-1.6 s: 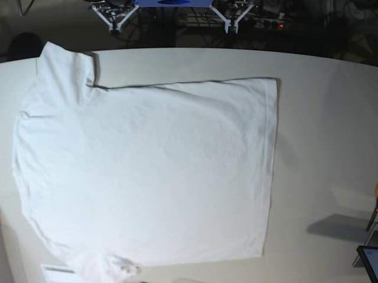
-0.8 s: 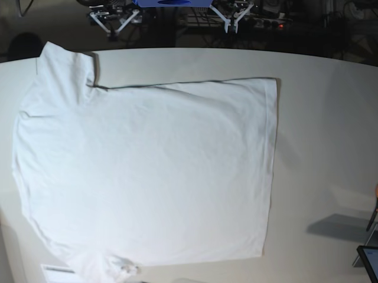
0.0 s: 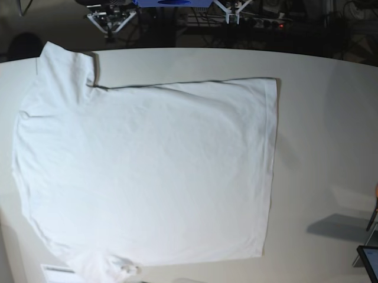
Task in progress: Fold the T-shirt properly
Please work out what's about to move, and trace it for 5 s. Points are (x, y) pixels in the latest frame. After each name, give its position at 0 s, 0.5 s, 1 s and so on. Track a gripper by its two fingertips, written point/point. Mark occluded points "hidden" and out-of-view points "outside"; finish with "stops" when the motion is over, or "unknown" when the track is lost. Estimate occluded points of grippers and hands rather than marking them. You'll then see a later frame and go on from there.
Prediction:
robot's left gripper: (225, 8)/(225, 8) (247, 7)/(247, 7) (267, 21)/(267, 21) (291, 50)/(291, 50) (290, 65)/(290, 65) (290, 67)/(289, 67) (290, 67)/(289, 67) (290, 67)/(289, 67) (291, 65)/(281, 64) (285, 72)/(273, 74) (273, 82)/(264, 85)
robot's right gripper: (120, 22)/(117, 22) (109, 16)/(106, 15) (79, 31)/(76, 31) (43, 60)/(40, 59) (32, 82)/(22, 76) (38, 70)/(27, 63) (56, 72)/(45, 66) (62, 73)/(50, 67) (63, 70)/(62, 70) stops

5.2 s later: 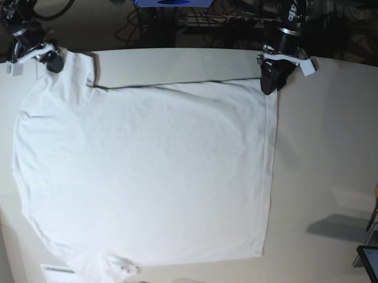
white T-shirt: (142, 169) (142, 167) (144, 166) (150, 172) (155, 179) (156, 183) (156, 185) (156, 190) (156, 193) stops
robot's left gripper: (271, 85)/(262, 88) (254, 93)/(253, 93) (252, 83)/(251, 83) (261, 90)/(260, 90) (278, 97)/(277, 97) (276, 102)/(276, 103) (275, 112)/(275, 112) (280, 134)/(280, 135) (284, 147)/(284, 148) (285, 156)/(285, 157) (283, 160)/(283, 161)
robot's right gripper: (62, 70)/(61, 70) (62, 70)/(61, 70) (54, 76)/(53, 75) (50, 106)/(49, 106) (45, 132)/(44, 131) (57, 149)/(56, 149) (63, 157)/(62, 157) (74, 166)/(73, 166) (70, 174)/(69, 173) stops

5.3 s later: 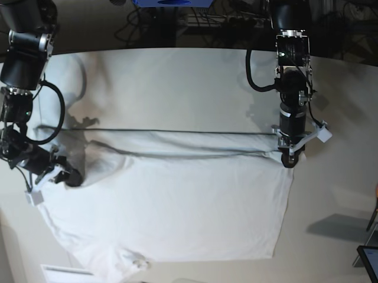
robot's left gripper: (285, 166)/(285, 167) (284, 161)/(284, 162) (284, 162)/(284, 163) (284, 164)/(284, 171) (282, 174)/(283, 181) (284, 166)/(284, 174) (288, 164)/(288, 172) (288, 167)/(287, 174) (289, 168)/(289, 168) (288, 141)/(288, 141) (305, 131)/(305, 131)
robot's right gripper: (82, 182)/(81, 181) (78, 180)/(78, 179) (84, 184)/(83, 184) (93, 190)/(84, 187) (105, 189)/(97, 186) (112, 208)/(104, 204) (120, 214)/(111, 208) (96, 208)/(88, 202) (93, 171)/(93, 171) (102, 162)/(101, 161) (119, 179)/(119, 179)

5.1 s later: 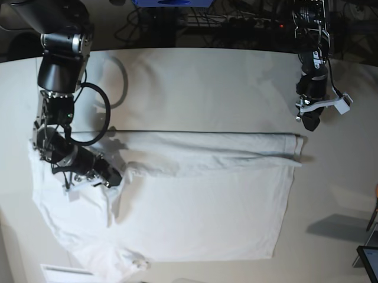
white T-shirt: (156, 195) (156, 195) (156, 195) (156, 195) (156, 195) (156, 195) (156, 195) (156, 195) (157, 196) (159, 193) (158, 182)
robot's left gripper: (305, 129)/(305, 129) (306, 135)/(306, 135) (289, 150)/(289, 150) (273, 151)/(273, 151) (274, 173)/(274, 173) (280, 171)/(280, 171) (297, 168)/(297, 168) (298, 169)/(298, 169) (280, 158)/(280, 158) (282, 151)/(282, 151) (279, 138)/(279, 138)
robot's right gripper: (122, 182)/(121, 182) (134, 196)/(133, 196) (113, 210)/(113, 210) (93, 204)/(93, 204) (94, 193)/(94, 193) (75, 181)/(75, 181) (71, 166)/(65, 168) (78, 153)/(66, 156) (63, 154)/(51, 155) (62, 151)/(50, 152) (61, 133)/(48, 136)

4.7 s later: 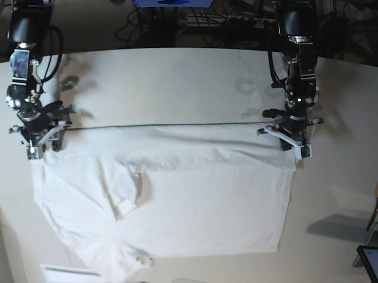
white T-shirt: (160, 190) (157, 177) (152, 169) (150, 160) (148, 152) (145, 145) (143, 141) stops
robot's left gripper: (280, 144)/(280, 144) (278, 130)/(278, 130) (278, 126)/(278, 126) (272, 114)/(272, 114) (275, 103)/(275, 103) (274, 95)/(274, 95) (274, 91)/(274, 91) (274, 97)/(274, 97) (287, 117)/(287, 117) (298, 164)/(298, 164) (304, 171)/(304, 171)
robot's right gripper: (62, 146)/(50, 146) (60, 124)/(48, 127) (55, 108)/(43, 111) (54, 96)/(42, 98) (46, 86)/(34, 87) (40, 79)/(28, 80) (41, 73)/(29, 74) (37, 73)/(24, 75) (37, 117)/(23, 120) (30, 185)/(19, 185) (39, 216)/(28, 212)

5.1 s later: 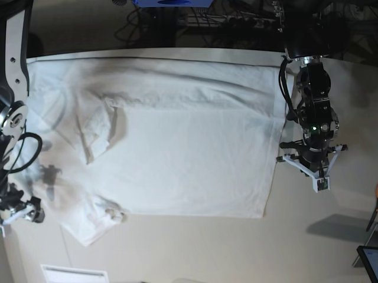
robot's left gripper: (305, 169)/(304, 169) (309, 166)/(309, 166) (315, 165)/(305, 167) (311, 168)/(301, 171) (302, 193)/(278, 205) (287, 207)/(262, 217) (265, 207)/(240, 216) (257, 207)/(254, 208) (259, 210)/(258, 211) (254, 220)/(253, 220) (257, 214)/(257, 214)
robot's right gripper: (42, 219)/(26, 213) (39, 197)/(23, 188) (41, 193)/(25, 185) (49, 194)/(42, 190) (47, 191)/(45, 190) (46, 192)/(45, 191) (44, 191)/(43, 190) (45, 191)/(43, 190) (45, 191)/(44, 190) (41, 196)/(40, 195) (33, 196)/(31, 195)

